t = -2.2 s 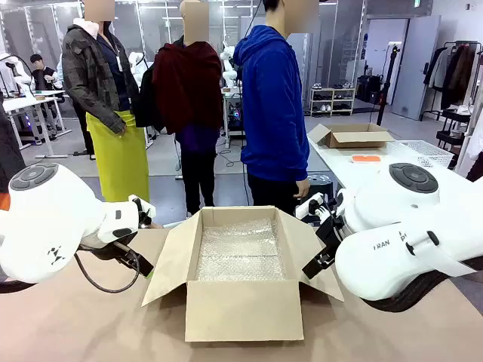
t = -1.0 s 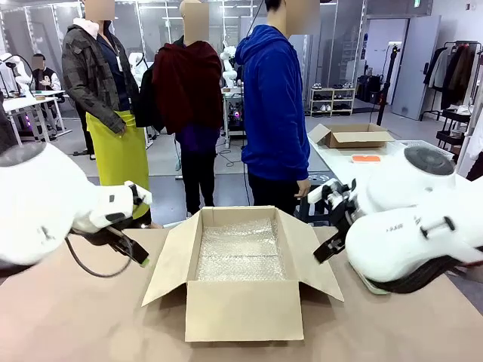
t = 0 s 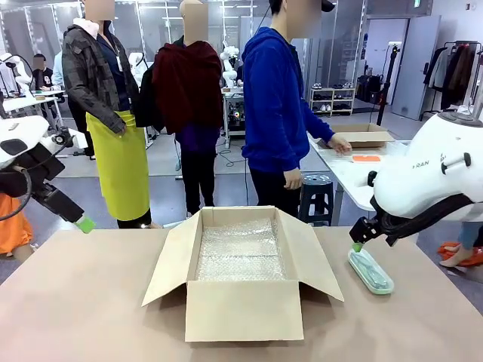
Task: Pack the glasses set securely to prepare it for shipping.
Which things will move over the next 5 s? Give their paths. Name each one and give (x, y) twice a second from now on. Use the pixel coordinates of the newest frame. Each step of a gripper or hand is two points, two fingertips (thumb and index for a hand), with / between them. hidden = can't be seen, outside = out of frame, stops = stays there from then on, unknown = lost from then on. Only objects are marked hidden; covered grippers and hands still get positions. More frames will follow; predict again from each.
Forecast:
mint green case with clear lid: (371, 271) (371, 271) (371, 271) (371, 271) (373, 267) (368, 243) (327, 213) (274, 214) (254, 227) (247, 234) (244, 243)
pink case with clear lid: (366, 158) hidden hidden hidden (347, 129) (345, 126) hidden hidden hidden hidden hidden
hand on the left: (300, 184)/(294, 189) (358, 162)/(357, 166) (420, 140)/(423, 144) outside (384, 117)/(386, 123) (342, 116)/(345, 121) (330, 119)/(333, 124) outside outside (332, 122)/(334, 127) (340, 121)/(342, 125)
hand on the right: (338, 152)/(349, 153) outside outside outside outside (327, 130)/(334, 130) outside outside outside outside outside
robot's right gripper: (388, 246)/(356, 249) (386, 253)/(355, 254) (385, 264)/(355, 262) (379, 274)/(353, 272) (373, 276)/(361, 276) (380, 245)/(360, 248) (330, 212)/(324, 222) (260, 212)/(264, 224) (252, 228)/(255, 238) (241, 226)/(243, 240) (241, 225)/(243, 239)

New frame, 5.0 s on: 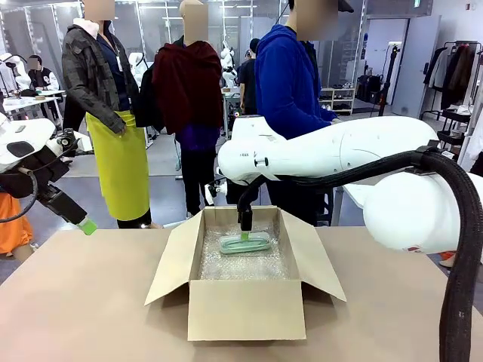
pink case with clear lid: hidden hidden hidden hidden (284, 169) (274, 176) (285, 183) (295, 185) stops
hand on the left: (340, 121)/(342, 125) (337, 122)/(340, 127) outside outside (289, 170)/(286, 178) (275, 177)/(272, 186) (287, 184)/(285, 192) (294, 188)/(292, 196) stops
hand on the right: outside outside outside outside outside (281, 172)/(281, 182) (289, 178)/(292, 191) (297, 180)/(300, 194) stops
robot's right gripper: (241, 225)/(243, 239) (241, 225)/(243, 240) (241, 225)/(243, 240) (248, 205)/(249, 219) (294, 200)/(286, 215) (365, 236)/(346, 249) (406, 232)/(380, 243) stops

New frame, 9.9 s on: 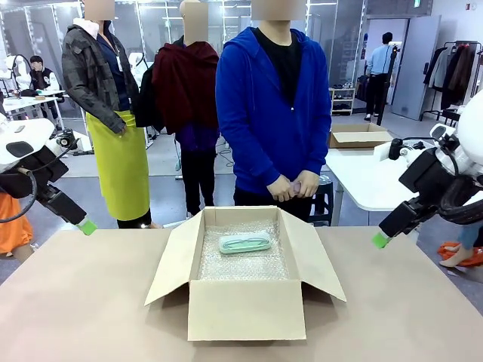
pink case with clear lid: (295, 186) (295, 186) (296, 186) (296, 186) (296, 186) (297, 187) (301, 186) (308, 185) (314, 188) (315, 208) (338, 228)
hand on the left: (294, 189)/(292, 197) (294, 189)/(292, 197) (294, 189)/(292, 197) (294, 189)/(292, 197) (295, 189)/(292, 197) (296, 189)/(294, 197) (301, 188)/(298, 195) (308, 185)/(305, 193) (313, 187)/(309, 196) (312, 196)/(304, 210) (323, 197)/(317, 209)
hand on the right: (297, 181)/(300, 195) (297, 181)/(300, 195) (297, 181)/(300, 195) (297, 181)/(300, 195) (298, 181)/(300, 195) (299, 181)/(301, 195) (303, 180)/(305, 194) (310, 179)/(313, 193) (319, 179)/(321, 192) (326, 181)/(327, 190) (328, 175)/(330, 184)

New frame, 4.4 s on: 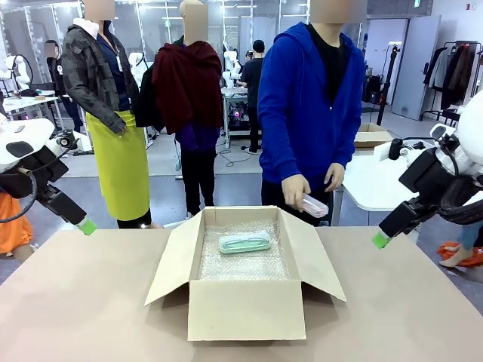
pink case with clear lid: (311, 204) (333, 224) (356, 244) (378, 264) (378, 264) (378, 264) (378, 264) (379, 265) (379, 264) stops
hand on the left: (309, 195)/(301, 210) (320, 197)/(314, 209) (332, 198)/(327, 208) (343, 199)/(340, 207) (317, 197)/(314, 203) (348, 176)/(352, 179) (341, 171)/(345, 175) (340, 172)/(339, 178) (347, 173)/(347, 179) (360, 175)/(362, 179) (373, 176)/(377, 179)
hand on the right: (325, 182)/(327, 191) (327, 176)/(329, 185) (329, 171)/(331, 179) (331, 166)/(334, 173) (333, 157)/(334, 164) (333, 153)/(336, 158) (333, 153)/(339, 158) (316, 140)/(321, 143) outside outside outside
robot's right gripper: (402, 233)/(377, 244) (402, 233)/(377, 244) (402, 233)/(377, 244) (404, 231)/(377, 240) (411, 224)/(378, 224) (411, 242)/(376, 241) (402, 256)/(370, 257) (395, 260)/(363, 260) (392, 264)/(361, 264) (388, 270)/(364, 271) (385, 266)/(368, 267)

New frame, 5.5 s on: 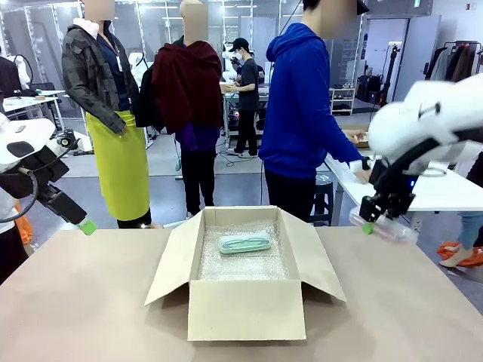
pink case with clear lid: (383, 225) (319, 201) (244, 222) (238, 243) (245, 267) (245, 273) stops
hand on the left: (368, 179)/(371, 183) (365, 173)/(368, 178) (365, 161)/(368, 165) outside (344, 113)/(349, 116) (367, 87)/(374, 90) (373, 77)/(381, 81) (374, 78)/(382, 84) outside outside (355, 152)/(361, 152)
robot's right gripper: (385, 228)/(367, 232) (322, 202)/(313, 212) (247, 222)/(242, 235) (238, 243)/(232, 257) (247, 258)/(239, 278) (246, 248)/(237, 268) (246, 250)/(237, 270) (246, 249)/(237, 270) (263, 239)/(253, 259) (330, 238)/(313, 259) (368, 260)/(342, 272)

